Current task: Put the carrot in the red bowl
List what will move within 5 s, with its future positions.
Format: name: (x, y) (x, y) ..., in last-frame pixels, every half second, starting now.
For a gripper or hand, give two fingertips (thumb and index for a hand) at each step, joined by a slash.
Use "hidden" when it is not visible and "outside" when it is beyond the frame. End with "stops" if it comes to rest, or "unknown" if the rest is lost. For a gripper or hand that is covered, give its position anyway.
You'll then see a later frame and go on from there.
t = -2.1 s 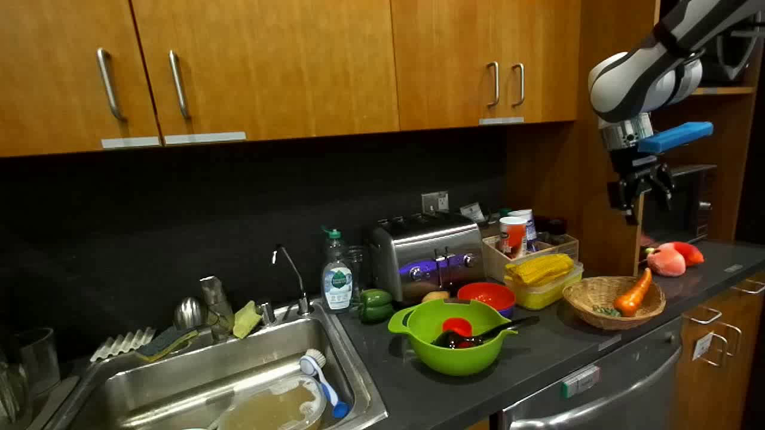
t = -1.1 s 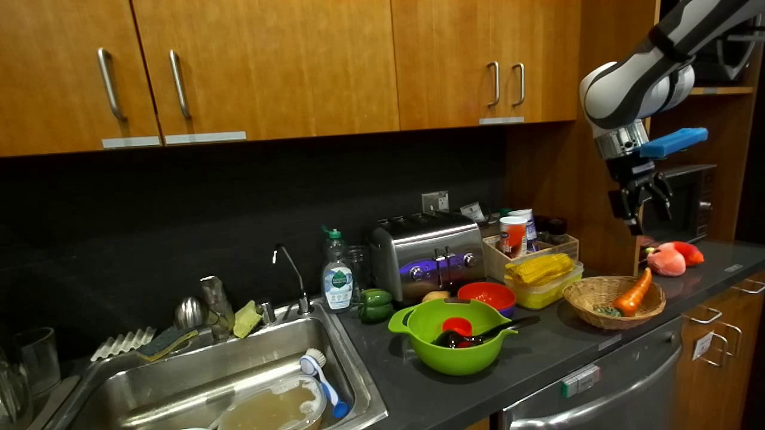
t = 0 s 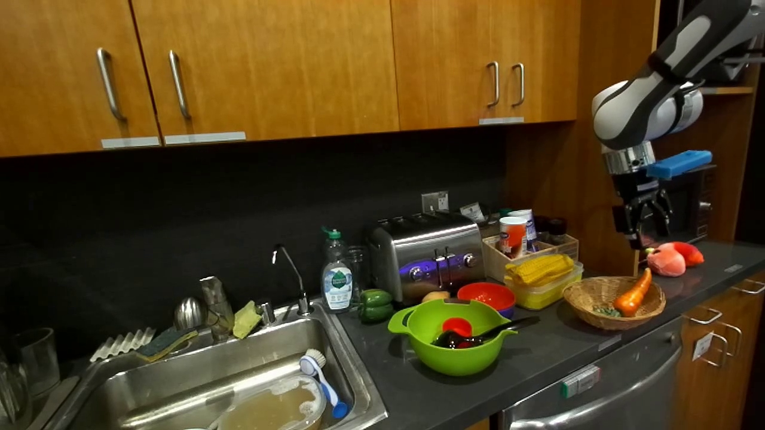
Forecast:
gripper: (663, 237)/(639, 249) (655, 239)/(631, 251) (652, 244)/(627, 256) (643, 240)/(617, 252) (589, 221)/(558, 226) (562, 216)/(528, 215) (563, 218)/(530, 216) (602, 238)/(564, 236) (634, 255)/(592, 251) (657, 258)/(612, 253) (659, 264)/(613, 257)

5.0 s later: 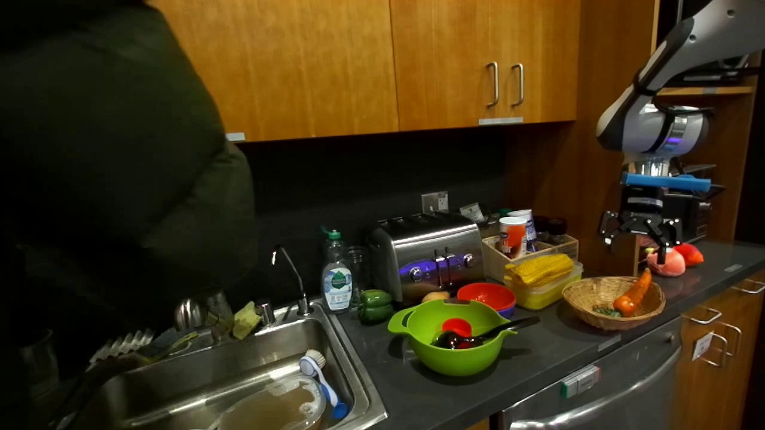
hand on the right: outside outside outside outside (191, 271)/(207, 282) (190, 269)/(206, 280) outside outside (155, 352)/(173, 361) outside outside
gripper: (659, 264)/(613, 257) (657, 271)/(611, 262) (669, 272)/(622, 263) (674, 276)/(626, 266) (668, 278)/(621, 269) (655, 280)/(630, 275) (651, 280)/(634, 277) (665, 276)/(625, 269) (672, 274)/(626, 266) (671, 277)/(631, 270) (657, 279)/(644, 277)

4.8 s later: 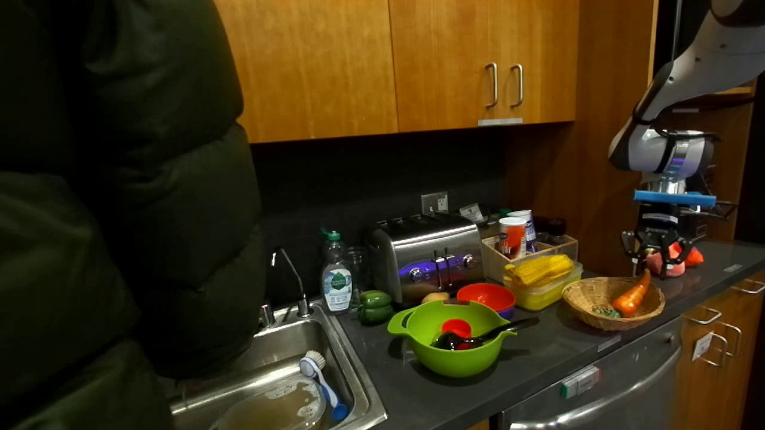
orange carrot with green leaves: (628, 299) (628, 299) (629, 299) (629, 299) (629, 299) (629, 299) (631, 300) (631, 300) (628, 297) (622, 288) (614, 276)
gripper: (663, 279)/(639, 275) (655, 279)/(646, 277) (663, 279)/(639, 275) (674, 277)/(631, 269) (674, 277)/(632, 269) (669, 278)/(636, 272) (656, 279)/(648, 277) (656, 279)/(648, 277) (653, 278)/(646, 276) (649, 266)/(642, 265) (644, 254)/(637, 252)

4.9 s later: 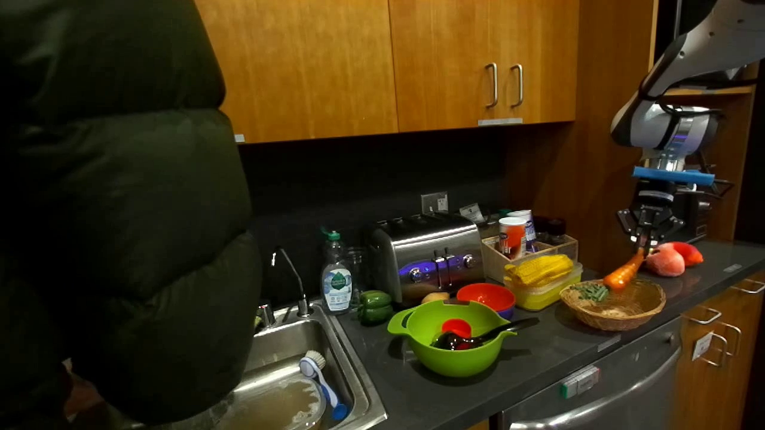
orange carrot with green leaves: (614, 277) (611, 268) (602, 265) (592, 261) (582, 258) (571, 252) (560, 251) (549, 250) (538, 248) (536, 254) (537, 256)
hand on the left: outside outside outside outside outside outside outside outside (115, 349)/(161, 393) (131, 345)/(154, 400) (111, 349)/(139, 401)
hand on the right: outside outside outside outside outside outside outside outside (191, 382)/(201, 392) (205, 387)/(185, 412) (194, 389)/(175, 413)
gripper: (645, 255)/(637, 253) (641, 247)/(634, 246) (636, 241)/(628, 239) (624, 237)/(617, 235) (605, 233)/(598, 231) (590, 225)/(584, 224) (574, 213)/(568, 212) (564, 209)/(558, 208) (554, 218)/(548, 218) (549, 225)/(543, 225) (547, 226)/(542, 225)

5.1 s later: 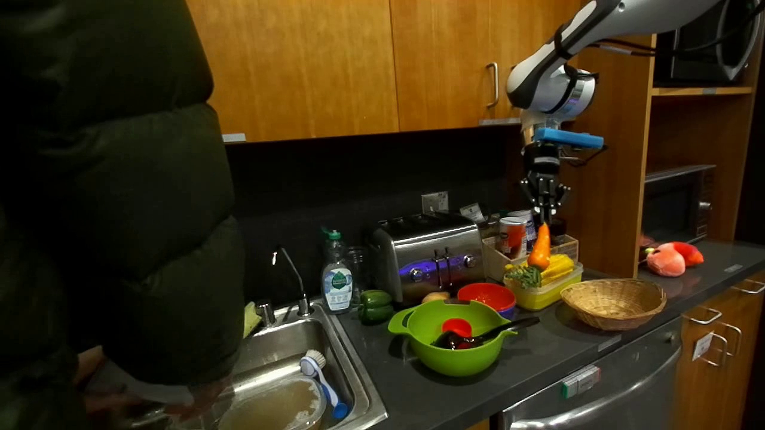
orange carrot with green leaves: (537, 256) (542, 253) (531, 255) (519, 257) (507, 259) (505, 264) (503, 266) (501, 268) (500, 272) (502, 275) (505, 278)
hand on the left: (108, 350)/(136, 401) (108, 356)/(130, 401) (120, 357)/(142, 399) (134, 359)/(155, 397) (148, 361)/(169, 395) outside outside outside outside outside outside
hand on the right: (191, 389)/(173, 412) (191, 398)/(165, 410) (195, 387)/(182, 398) (199, 374)/(200, 385) (203, 361)/(218, 373) (188, 370)/(207, 385) (175, 374)/(199, 388) (164, 377)/(192, 390) (191, 373)/(209, 383) (197, 374)/(211, 388) (203, 375)/(214, 392)
gripper: (547, 225)/(542, 225) (551, 224)/(545, 223) (547, 226)/(541, 225) (528, 224)/(522, 224) (525, 232)/(520, 231) (525, 238)/(519, 237) (521, 239)/(515, 238) (519, 239)/(513, 238) (516, 242)/(511, 242) (515, 244)/(510, 244) (519, 247)/(514, 247)

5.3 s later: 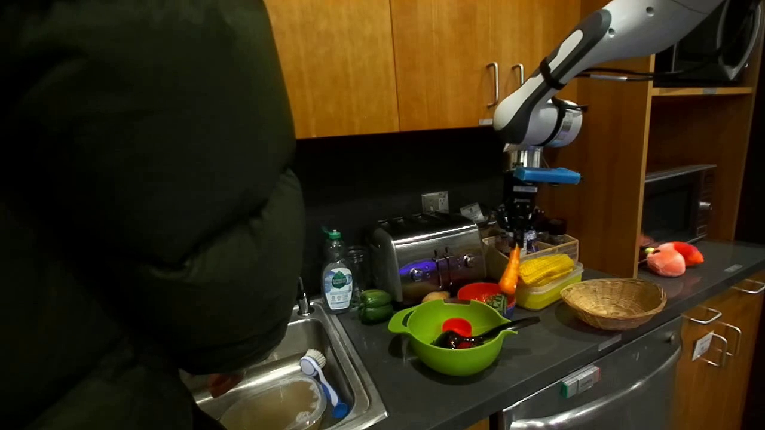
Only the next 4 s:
orange carrot with green leaves: (507, 279) (499, 275) (491, 271) (487, 271) (485, 273) (482, 288) (480, 295) stops
gripper: (519, 247)/(514, 247) (512, 242)/(507, 241) (506, 240)/(501, 239) (501, 243)/(496, 242) (499, 244)/(494, 244) (504, 245)/(490, 244) (512, 241)/(482, 239) (538, 243)/(504, 239) (598, 258)/(560, 255)

